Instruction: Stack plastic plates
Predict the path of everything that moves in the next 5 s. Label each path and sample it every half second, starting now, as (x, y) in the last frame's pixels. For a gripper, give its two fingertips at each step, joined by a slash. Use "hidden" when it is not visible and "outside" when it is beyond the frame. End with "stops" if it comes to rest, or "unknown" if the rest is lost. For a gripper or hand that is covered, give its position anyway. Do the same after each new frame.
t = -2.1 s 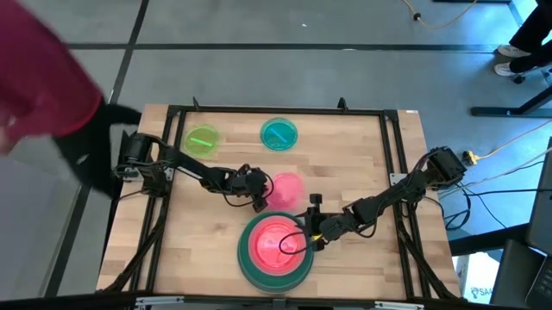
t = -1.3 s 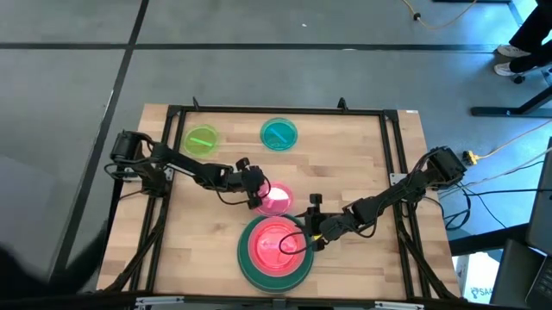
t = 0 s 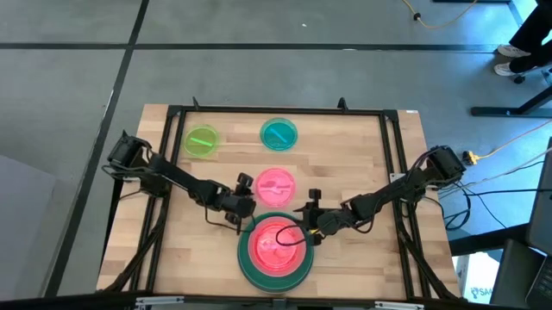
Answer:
small translucent pink plate: (275, 188) (276, 187) (277, 187) (274, 180) (275, 179) (281, 208) (276, 245) stops
robot's left gripper: (254, 195)/(252, 200) (260, 193)/(258, 197) (263, 192)/(261, 196) (262, 193)/(262, 193) (264, 194)/(264, 194) (265, 222)/(265, 222) (256, 258)/(256, 258) (260, 253)/(259, 255) (259, 248)/(255, 253) (242, 194)/(241, 199) (230, 159)/(232, 166)
robot's right gripper: (293, 220)/(294, 213) (294, 221)/(294, 213) (294, 221)/(294, 213) (294, 221)/(294, 213) (294, 218)/(294, 211) (310, 213)/(311, 205) stops

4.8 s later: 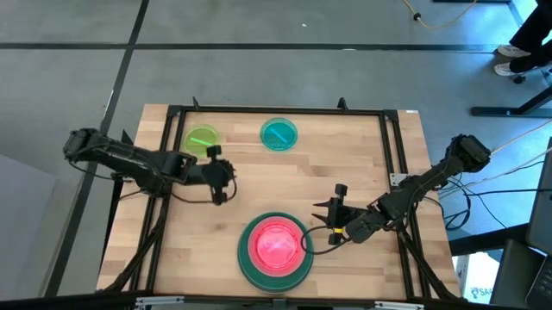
small lime green plate: (201, 141) (201, 141) (201, 141) (201, 141) (206, 143) (227, 155) (257, 184) (274, 223) (273, 245) stops
robot's left gripper: (236, 171)/(236, 175) (219, 149)/(223, 158) (209, 152)/(214, 157) (208, 151)/(212, 156) (210, 153)/(211, 153) (232, 165)/(233, 165) (251, 198)/(251, 199) (258, 234)/(258, 234) (258, 258)/(258, 258) (262, 255)/(259, 260) (249, 249)/(245, 260)
robot's right gripper: (312, 213)/(314, 206) (312, 213)/(314, 205) (312, 211)/(314, 204) (312, 211)/(314, 203) (312, 211)/(314, 203) (312, 211)/(314, 203) (312, 211)/(314, 203) (312, 212)/(313, 204) (305, 224)/(306, 216) (303, 227)/(304, 219) (303, 228)/(304, 220)

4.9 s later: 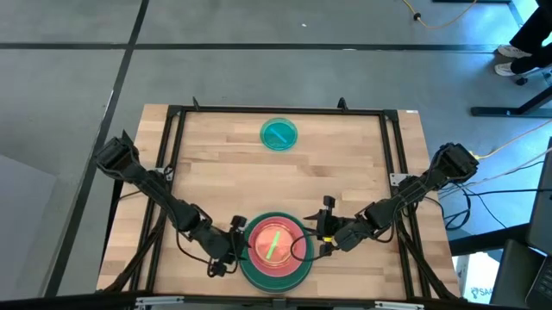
small teal plate: (279, 134) (279, 134) (279, 134) (279, 134) (279, 134) (279, 134) (275, 133) (270, 131) (270, 139) (271, 169) (269, 216)
robot's left gripper: (251, 249)/(247, 260) (246, 238)/(244, 247) (246, 217)/(246, 225) (251, 175)/(253, 183) (260, 162)/(261, 169) (275, 146)/(276, 153) (272, 147)/(273, 153) (270, 147)/(270, 147) (273, 151)/(273, 151) (267, 181)/(267, 181) (260, 230)/(260, 230)
robot's right gripper: (303, 227)/(304, 219) (301, 219)/(303, 211) (295, 183)/(297, 176) (294, 185)/(296, 178) (292, 190)/(294, 183) (292, 194)/(293, 187) (291, 197)/(292, 190) (290, 197)/(292, 191) (289, 203)/(290, 196) (292, 229)/(292, 221) (308, 253)/(308, 245)

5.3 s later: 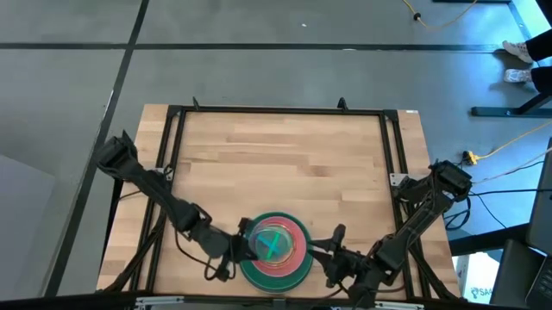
small translucent pink plate: (277, 244) (277, 244) (277, 244) (277, 244) (278, 234) (279, 217) (280, 202) (281, 192) stops
small lime green plate: (274, 245) (274, 245) (274, 245) (274, 245) (275, 234) (277, 217) (279, 201) (280, 191) stops
small teal plate: (271, 244) (273, 245) (274, 244) (274, 244) (275, 234) (277, 217) (279, 201) (280, 191) stops
medium coral pink plate: (277, 246) (277, 246) (277, 246) (277, 246) (278, 236) (279, 219) (280, 204) (281, 194) stops
large dark green plate: (275, 252) (275, 252) (275, 252) (275, 252) (275, 242) (276, 224) (276, 208) (277, 197) stops
robot's left gripper: (258, 258)/(258, 258) (261, 260)/(260, 263) (233, 267)/(230, 274) (231, 286)/(229, 291) (243, 283)/(241, 287) (250, 262)/(249, 266) (257, 237)/(257, 241) (260, 228)/(259, 232) (252, 213)/(251, 216) (232, 174)/(232, 174) (221, 170)/(221, 170)
robot's right gripper: (308, 250)/(309, 242) (307, 249)/(308, 241) (317, 260)/(316, 252) (322, 290)/(320, 282) (309, 283)/(307, 275) (302, 270)/(301, 262) (294, 244)/(294, 237) (291, 233)/(291, 226) (306, 222)/(305, 214) (321, 187)/(321, 182) (336, 173)/(336, 173)

